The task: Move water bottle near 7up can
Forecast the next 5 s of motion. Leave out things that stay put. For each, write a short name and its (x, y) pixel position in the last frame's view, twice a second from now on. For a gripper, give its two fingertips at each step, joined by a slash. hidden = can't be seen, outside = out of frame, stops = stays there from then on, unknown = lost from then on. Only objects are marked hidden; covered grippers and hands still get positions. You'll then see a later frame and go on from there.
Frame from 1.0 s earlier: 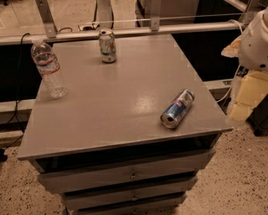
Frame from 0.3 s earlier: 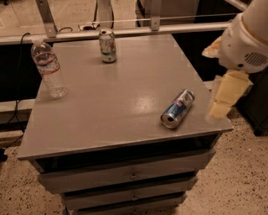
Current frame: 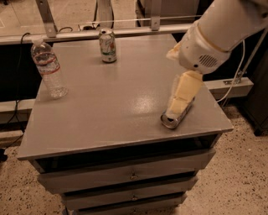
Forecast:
clear plastic water bottle: (49, 69) (49, 69) (49, 69) (49, 69) (49, 69) (49, 69) (49, 69) (50, 68) (52, 63) (77, 54) (92, 49)
robot gripper: (172, 115)/(167, 56) (125, 107)/(127, 52) (98, 102)/(106, 47) (80, 105)/(90, 52) (67, 104)/(80, 55) (56, 102)/(74, 57) (44, 99)/(68, 60) (39, 90)/(60, 61) (40, 78)/(52, 64) (67, 67)/(77, 53) (82, 62)/(91, 48)

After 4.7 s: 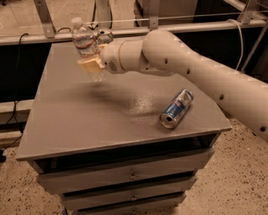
clear plastic water bottle: (88, 50) (94, 48) (108, 40) (119, 36) (122, 36) (122, 37) (121, 39) stops
robot gripper: (79, 63)/(88, 49) (84, 61)/(93, 48) (99, 52)/(108, 40) (109, 46)/(117, 36) (112, 45)/(121, 35) (112, 45)/(120, 36) (110, 46)/(119, 37) (111, 46)/(120, 38) (110, 51)/(126, 37) (110, 55)/(138, 35) (123, 47)/(155, 21)

